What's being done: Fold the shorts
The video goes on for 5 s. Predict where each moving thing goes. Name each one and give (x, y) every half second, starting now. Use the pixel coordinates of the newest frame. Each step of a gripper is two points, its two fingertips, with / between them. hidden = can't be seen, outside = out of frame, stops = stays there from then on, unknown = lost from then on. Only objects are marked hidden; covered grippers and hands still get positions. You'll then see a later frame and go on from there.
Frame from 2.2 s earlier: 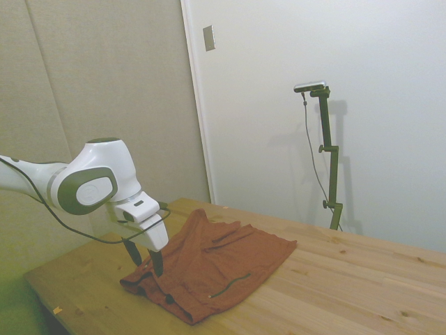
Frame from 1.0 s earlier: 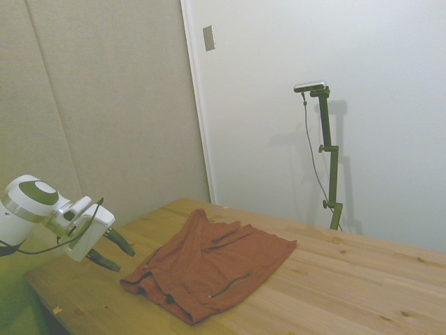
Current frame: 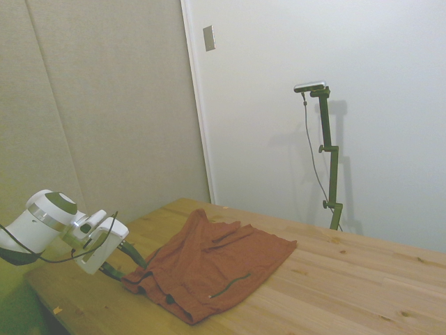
rust-orange shorts: (208, 265) (208, 265) (208, 265) (207, 264) (207, 263) (210, 264) (213, 266) (215, 267) (218, 273) stops
gripper: (143, 265)/(129, 279) (144, 266)/(131, 279) (139, 271)/(132, 278) (133, 272)/(131, 274) (130, 254)/(129, 254) (143, 246)/(143, 246) (166, 244)/(166, 244) (171, 236)/(171, 236) (182, 250)/(182, 250) (199, 285)/(199, 285) (209, 294)/(202, 288)

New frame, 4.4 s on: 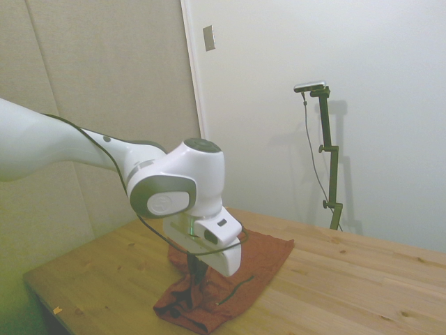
gripper: (197, 280)/(197, 280) (207, 292)/(203, 288) (219, 311)/(205, 296) (235, 318)/(208, 294) (184, 243)/(160, 241) (170, 232)/(153, 247) (162, 231)/(151, 249) (165, 239)/(153, 255) (188, 233)/(175, 247) (184, 233)/(170, 246) (178, 239)/(162, 251)

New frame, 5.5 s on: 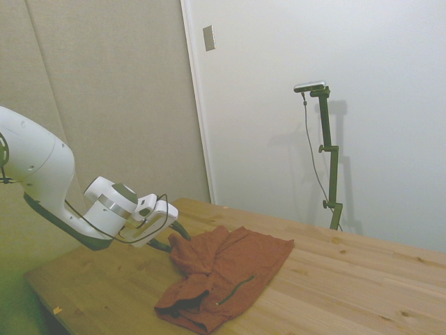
rust-orange shorts: (219, 275) (220, 275) (220, 275) (222, 274) (224, 274) (226, 272) (229, 273) (228, 275) stops
gripper: (188, 239)/(172, 250) (194, 238)/(179, 248) (190, 243)/(182, 248) (187, 245)/(185, 245) (199, 216)/(199, 216) (228, 206)/(228, 206) (257, 208)/(257, 208) (268, 219)/(268, 219) (282, 206)/(275, 206) (235, 219)/(219, 216) (150, 248)/(131, 237)

